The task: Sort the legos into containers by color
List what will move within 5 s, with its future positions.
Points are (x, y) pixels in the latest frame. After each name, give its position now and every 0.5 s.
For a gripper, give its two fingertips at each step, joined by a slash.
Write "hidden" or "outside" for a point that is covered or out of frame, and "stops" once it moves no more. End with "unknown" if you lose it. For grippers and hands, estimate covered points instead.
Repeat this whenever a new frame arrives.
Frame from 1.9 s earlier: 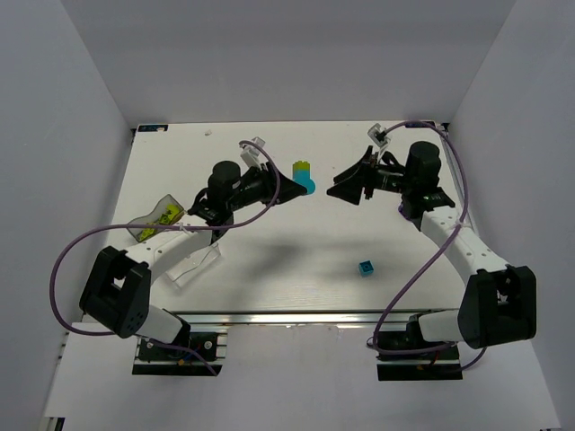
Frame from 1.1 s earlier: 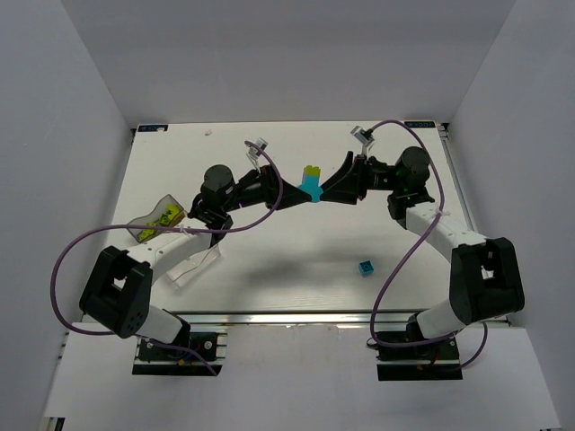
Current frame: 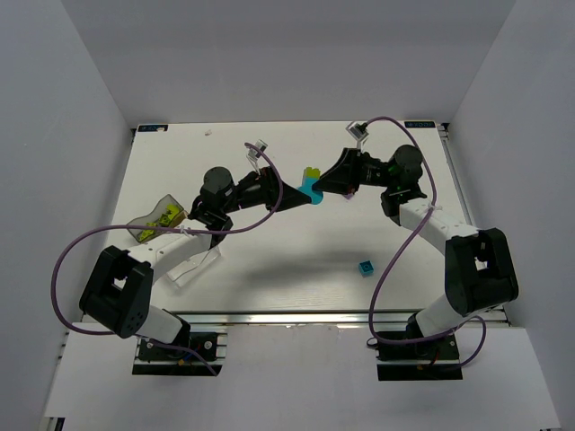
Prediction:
lime green lego brick: (312, 172) (311, 177) (302, 199) (295, 217) (291, 220) (289, 218) (288, 216) (288, 216) (287, 215) (279, 203) (217, 207)
teal oval lego piece: (310, 196) (310, 200) (305, 220) (301, 237) (298, 240) (295, 239) (294, 237) (292, 235) (290, 235) (293, 239) (296, 242)
small teal square lego brick: (311, 182) (311, 187) (304, 208) (297, 226) (294, 229) (292, 228) (291, 226) (290, 225) (289, 224) (290, 227) (292, 230)
robot's left gripper: (308, 197)/(311, 198) (295, 192)/(305, 195) (270, 176)/(283, 182) (274, 192)/(282, 201) (278, 197)/(284, 207) (285, 205)/(291, 214) (287, 210)/(291, 214) (287, 207)/(291, 211) (285, 207)/(289, 211) (275, 193)/(280, 197) (220, 183)/(228, 182)
robot's right gripper: (311, 185)/(310, 183) (312, 186)/(311, 184) (304, 205)/(304, 198) (301, 229)/(299, 222) (296, 232)/(293, 225) (293, 229)/(291, 223) (292, 228)/(290, 222) (291, 226)/(289, 220) (291, 226)/(289, 220) (293, 232)/(291, 226) (294, 234)/(293, 228)

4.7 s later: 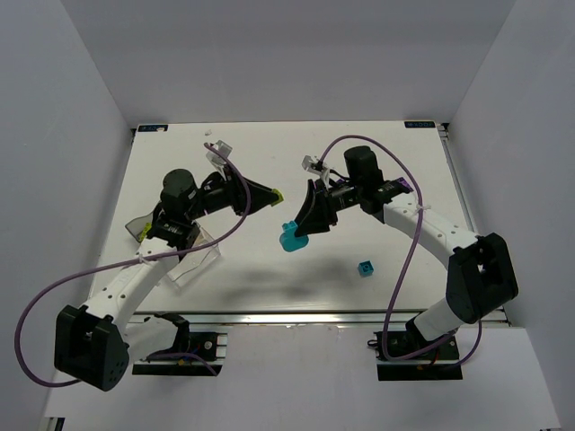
lime green lego brick: (276, 197) (185, 213) (170, 213) (171, 213) hidden hidden (171, 213) stops
teal oval lego piece: (294, 241) (298, 243) (300, 242) (297, 239) (292, 226) (290, 211) stops
small teal square lego brick: (290, 228) (293, 230) (295, 229) (294, 226) (290, 213) (289, 198) stops
robot's left gripper: (272, 190)/(277, 194) (180, 196)/(189, 191) (151, 215)/(160, 209) (143, 218)/(165, 203) (215, 201)/(230, 193) (264, 203)/(264, 205) (278, 211)/(277, 212) (284, 209)/(284, 210) stops
robot's right gripper: (293, 233)/(291, 227) (295, 235)/(295, 229) (298, 234)/(298, 227) (298, 234)/(298, 227) (290, 215)/(291, 213) (292, 199)/(292, 199) stops

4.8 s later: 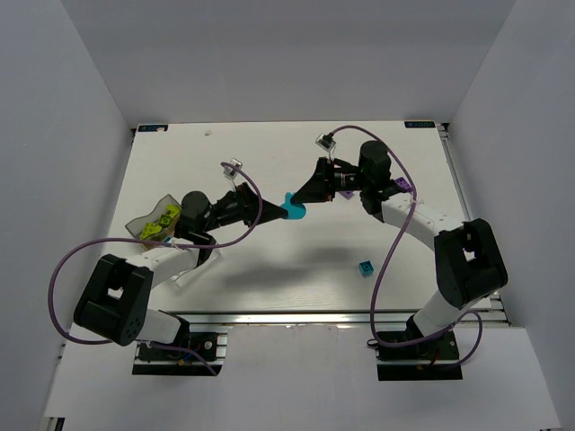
teal oval lego piece: (293, 211) (293, 211) (292, 215) (274, 221) (215, 215) (178, 223) (179, 225) (184, 229) stops
small teal square lego brick: (292, 198) (292, 198) (292, 197) (298, 191) (306, 189) (308, 193) (308, 195) (301, 202) (260, 215) (223, 221) (187, 226)
robot's left gripper: (287, 212)/(288, 211) (287, 212)/(288, 212) (287, 213)/(288, 213) (280, 236)/(283, 236) (197, 206)/(205, 200) (165, 230)/(174, 222) (175, 226)/(184, 218) (170, 227)/(191, 208) (155, 210)/(177, 188) (127, 195)/(150, 168) (120, 212)/(143, 184)
robot's right gripper: (290, 199)/(291, 199) (290, 197)/(290, 197) (290, 196)/(290, 196) (303, 178)/(303, 178) (306, 189)/(308, 187) (307, 194)/(309, 191) (307, 196)/(310, 193) (301, 202)/(304, 199) (259, 217)/(260, 210) (211, 226)/(213, 217) (182, 230)/(185, 221)

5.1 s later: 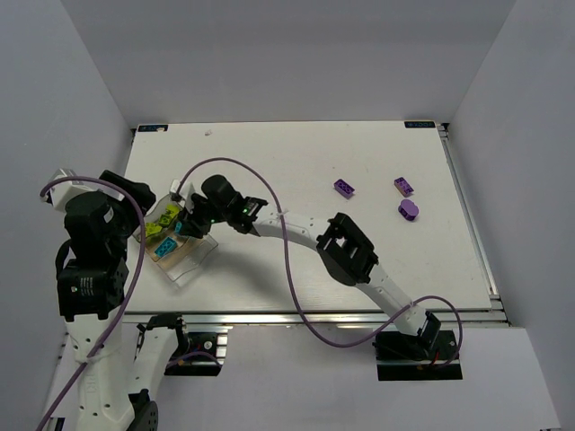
small teal square lego brick: (181, 227) (165, 236) (161, 238) hidden hidden hidden hidden (161, 239) stops
small teal square lego brick: hidden hidden (366, 268) (366, 268) (366, 268) (366, 268) (342, 253) (292, 231) (203, 217) hidden (180, 241)
robot's left gripper: (120, 212)/(143, 184) (126, 215)/(148, 188) (167, 187)/(175, 180) (235, 196)/(256, 185) (222, 193)/(247, 182) (213, 197)/(238, 185) (210, 196)/(235, 184) (187, 179)/(213, 168) (174, 183)/(199, 171) (170, 190)/(195, 176) (171, 192)/(197, 178)
robot's right gripper: (179, 232)/(182, 223) (169, 233)/(176, 213) (214, 202)/(215, 201) (333, 205)/(348, 188) (358, 255)/(372, 246) (357, 267)/(370, 258) (360, 269)/(368, 264) (286, 232)/(289, 223) (186, 221)/(188, 212) (172, 233)/(175, 225) (175, 234)/(181, 218)

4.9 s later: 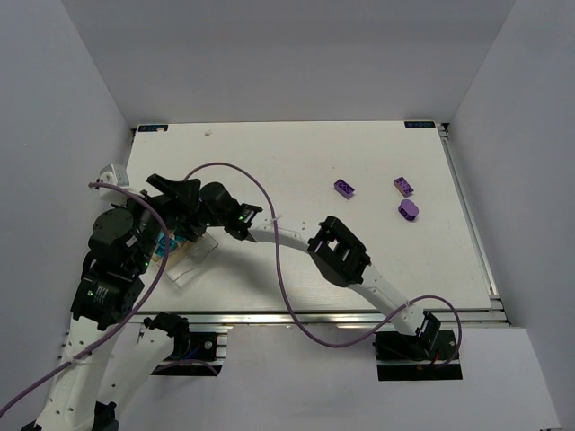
purple rectangular lego brick: (344, 189) hidden (344, 189) (344, 189) (344, 189) (344, 189) (340, 189) (291, 202) (211, 232) (204, 248) (204, 256)
robot's left gripper: (171, 192)/(197, 179) (182, 191)/(205, 177) (239, 188)/(248, 182) (296, 188)/(315, 177) (305, 195)/(323, 184) (264, 183)/(285, 171) (223, 182)/(244, 169) (189, 171)/(214, 157) (177, 181)/(201, 166) (169, 191)/(191, 176) (192, 189)/(205, 180)
robot's right gripper: (175, 233)/(181, 219) (195, 226)/(202, 203) (318, 175)/(331, 163) (367, 186)/(385, 180) (356, 195)/(373, 185) (333, 192)/(347, 180) (339, 194)/(345, 189) (285, 210)/(287, 201) (205, 242)/(205, 232) (194, 253)/(196, 238) (217, 236)/(219, 225)

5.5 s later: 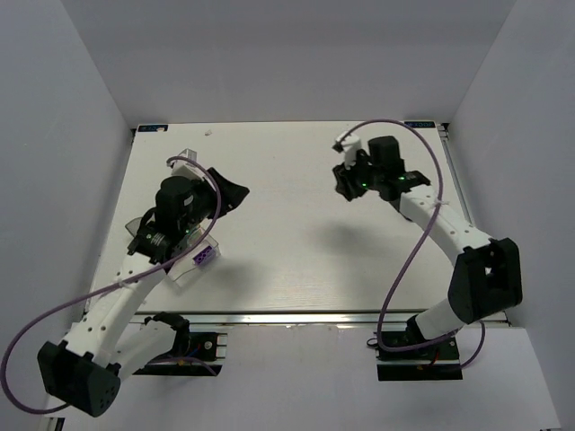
purple oval lego piece: (408, 210) (408, 210) (408, 210) (400, 210) (341, 216) (263, 224) (195, 235) (193, 238) (185, 258) (179, 274) (179, 273)
robot's left gripper: (233, 196)/(247, 188) (246, 199)/(262, 192) (244, 201)/(260, 193) (239, 205)/(256, 197) (230, 199)/(248, 191) (213, 183)/(231, 175) (194, 174)/(213, 166) (190, 180)/(209, 171) (189, 182)/(212, 171) (207, 180)/(230, 169) (229, 169)/(252, 158)
robot's right gripper: (336, 189)/(346, 180) (392, 214)/(415, 204) (402, 216)/(423, 209) (397, 212)/(408, 208) (342, 216)/(347, 208) (260, 230)/(261, 220) (199, 241)/(200, 231) (191, 242)/(195, 228) (201, 237)/(208, 212) (277, 183)/(280, 178) (338, 168)/(353, 158)

